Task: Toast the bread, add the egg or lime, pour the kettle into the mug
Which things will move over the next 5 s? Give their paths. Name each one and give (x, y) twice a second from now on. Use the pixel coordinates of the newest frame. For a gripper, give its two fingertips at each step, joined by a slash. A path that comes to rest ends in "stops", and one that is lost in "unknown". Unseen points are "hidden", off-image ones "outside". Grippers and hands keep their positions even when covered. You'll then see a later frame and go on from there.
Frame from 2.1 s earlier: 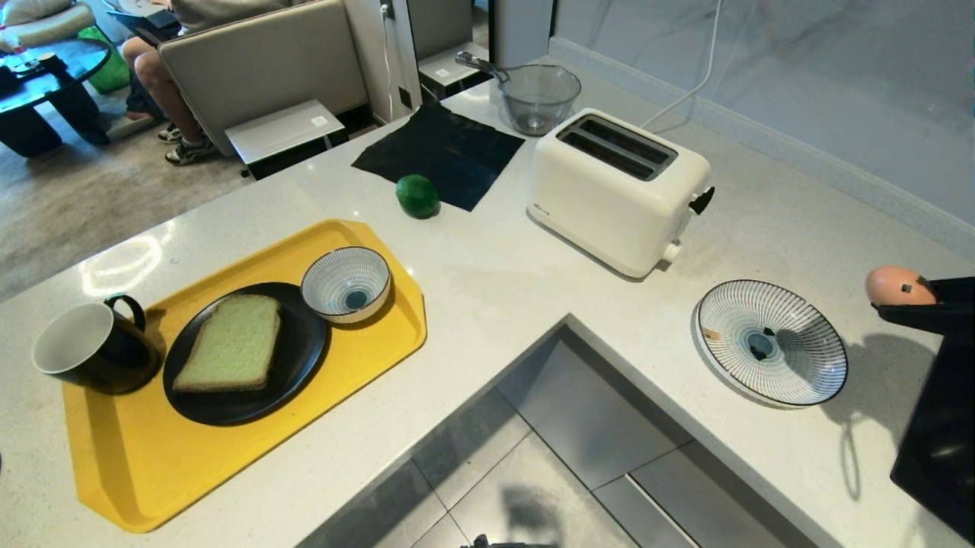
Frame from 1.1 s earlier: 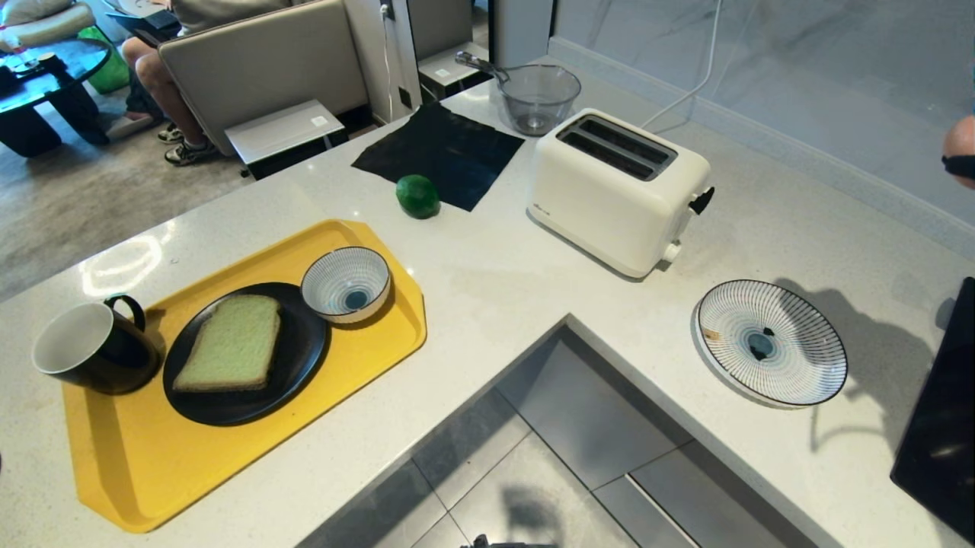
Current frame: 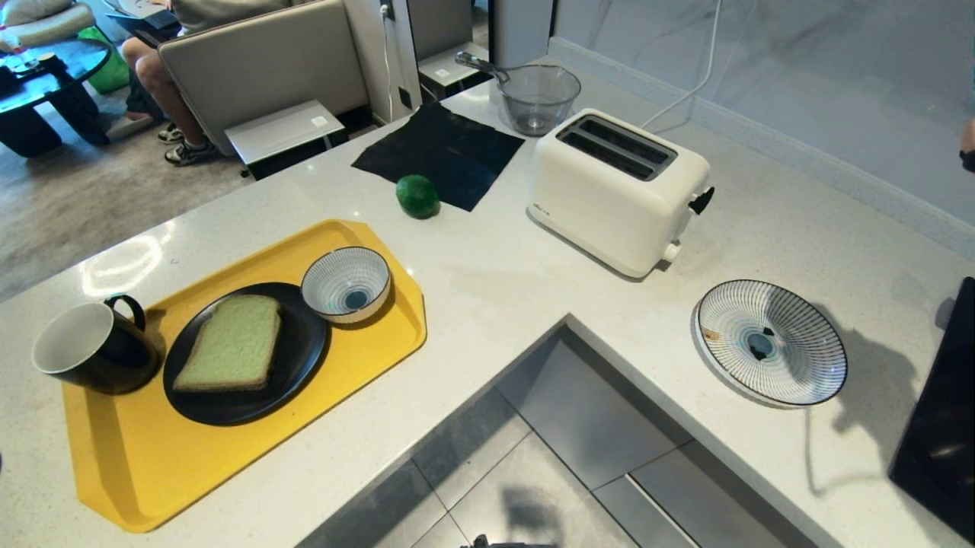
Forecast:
brown egg with black marks: (973, 143) (973, 137) hidden (973, 119) (973, 106) (973, 108) (943, 133) (895, 169) (851, 162) (825, 166) (806, 178)
robot's right gripper: outside outside outside outside outside outside (942, 185)/outside (878, 212)/(916, 198) (820, 188)/(855, 175) (811, 184)/(845, 171) (783, 204)/(816, 189)

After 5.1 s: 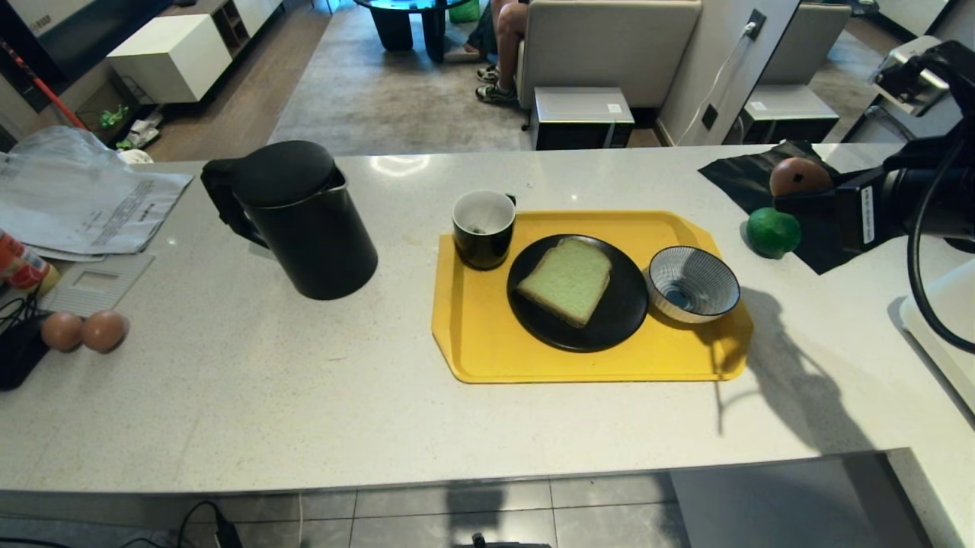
brown egg with black marks: (801, 181) (797, 196) (799, 224) (772, 253) (729, 264) (702, 262) (712, 258) (722, 254) (721, 263) stops
robot's right gripper: (779, 210)/(812, 195) (775, 219)/(807, 203) (791, 261)/(821, 240) (761, 286)/(785, 261) (722, 296)/(742, 270) (695, 291)/(714, 266) (697, 279)/(717, 256) (718, 274)/(738, 252) (716, 291)/(732, 268) stops

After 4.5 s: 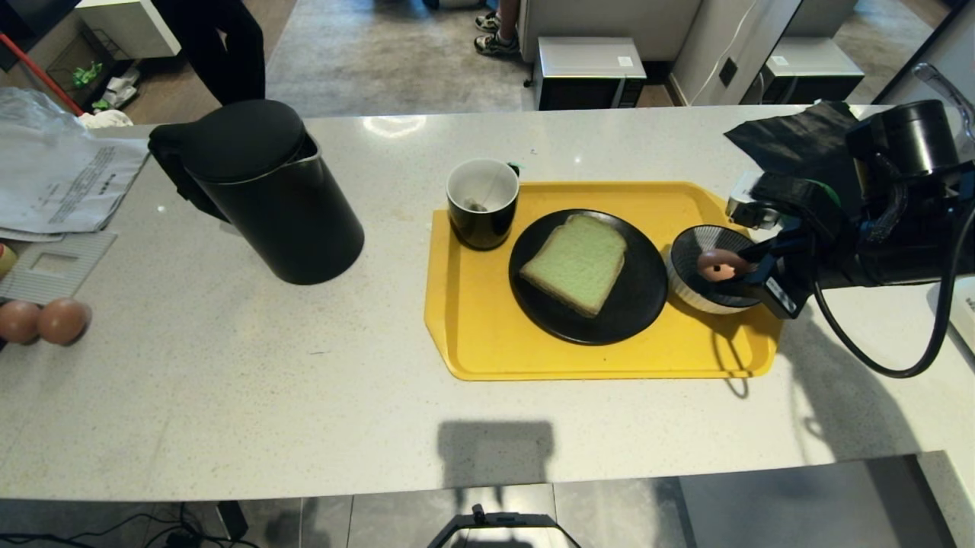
robot's right gripper: (718, 294)/(734, 270) (717, 298)/(732, 273) (712, 295)/(727, 271) (707, 296)/(722, 272) (705, 301)/(732, 257) (706, 290)/(742, 237) (708, 257)/(753, 202) (721, 164)/(785, 123) (775, 122)/(819, 105) (850, 80)/(851, 80) outside

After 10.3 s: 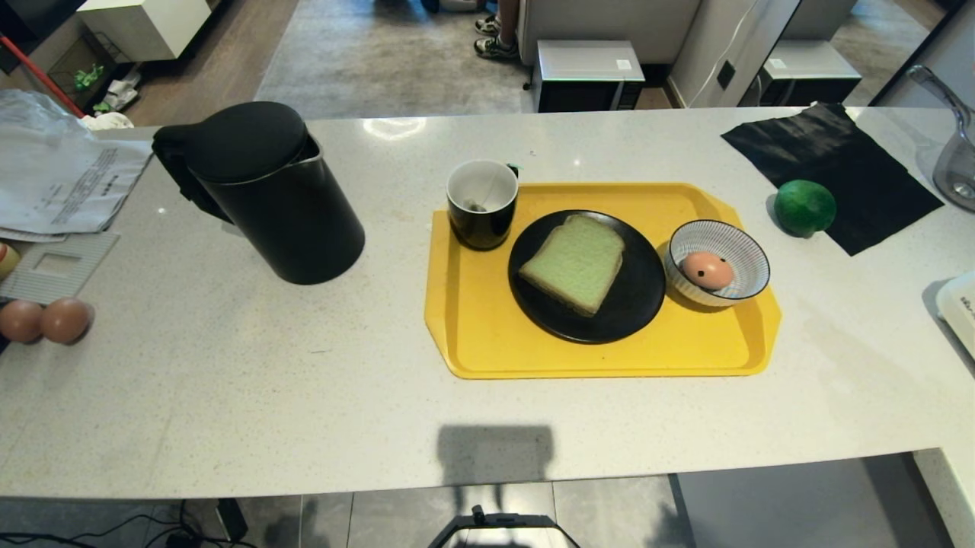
brown egg with black marks: (707, 271) (697, 277) (687, 284) (680, 290) (680, 294) (681, 298) (683, 306) (693, 325) (699, 338) stops

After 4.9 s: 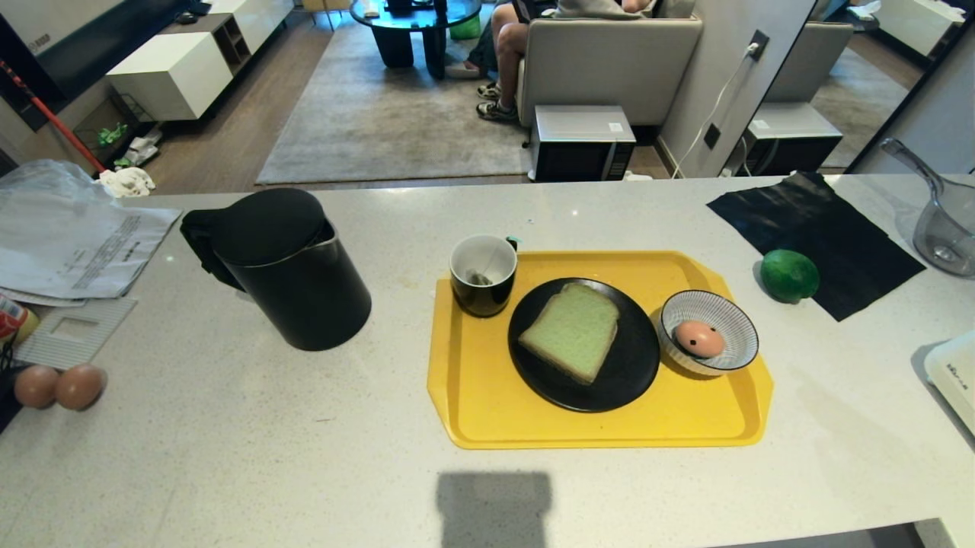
robot's left gripper: outside outside outside outside outside outside outside outside outside (38, 363)/(39, 364) (114, 339)/(126, 345)

